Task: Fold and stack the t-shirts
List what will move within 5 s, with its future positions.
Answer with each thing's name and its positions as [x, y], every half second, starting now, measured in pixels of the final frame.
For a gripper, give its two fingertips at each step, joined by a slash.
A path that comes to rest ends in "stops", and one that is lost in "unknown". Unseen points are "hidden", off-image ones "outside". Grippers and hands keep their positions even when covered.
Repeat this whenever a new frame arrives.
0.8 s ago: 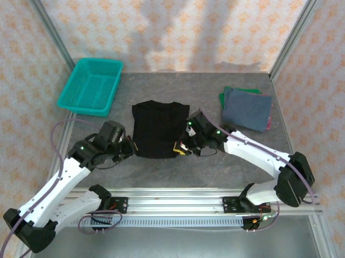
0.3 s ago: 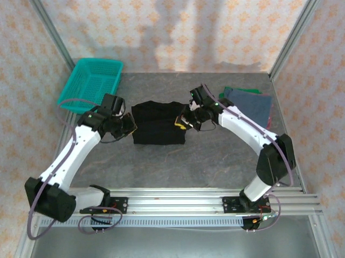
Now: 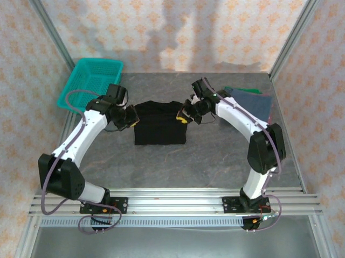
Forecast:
black t-shirt: [160, 123] [161, 120] [161, 119] [161, 119] [161, 119] [161, 119] [161, 119] [179, 111] [202, 102] [214, 90] [227, 83]
robot's left gripper: [135, 121]/[135, 121] [137, 111]/[137, 111] [128, 93]/[136, 85] [116, 100]/[132, 91] [95, 138]/[112, 129] [86, 151]/[104, 140] [84, 152]/[103, 142] [87, 152]/[105, 142] [92, 147]/[110, 138] stops
robot's right gripper: [179, 119]/[179, 119] [179, 109]/[179, 109] [182, 75]/[188, 85] [186, 98]/[202, 105] [178, 108]/[193, 113] [172, 105]/[187, 109] [173, 108]/[188, 108] [181, 106]/[181, 106] [207, 77]/[207, 77] [212, 74]/[212, 74] [234, 63]/[235, 63]

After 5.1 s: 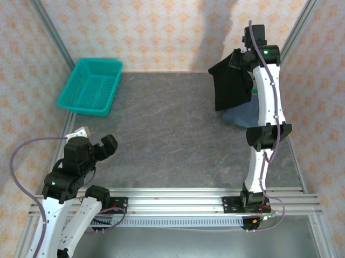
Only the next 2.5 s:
black t-shirt: [231, 83] [239, 92] [245, 102] [246, 105] stops
robot's left gripper: [93, 147]/[112, 138] [93, 147]/[112, 138] [93, 148]/[112, 139] [93, 150]/[112, 141] [91, 141]/[112, 135] [95, 129]/[114, 124]
robot's right gripper: [236, 63]/[237, 64] [248, 73]/[248, 74] [264, 89]/[265, 90] [261, 87]/[280, 96] [243, 136]/[259, 145] [239, 123]/[256, 130]

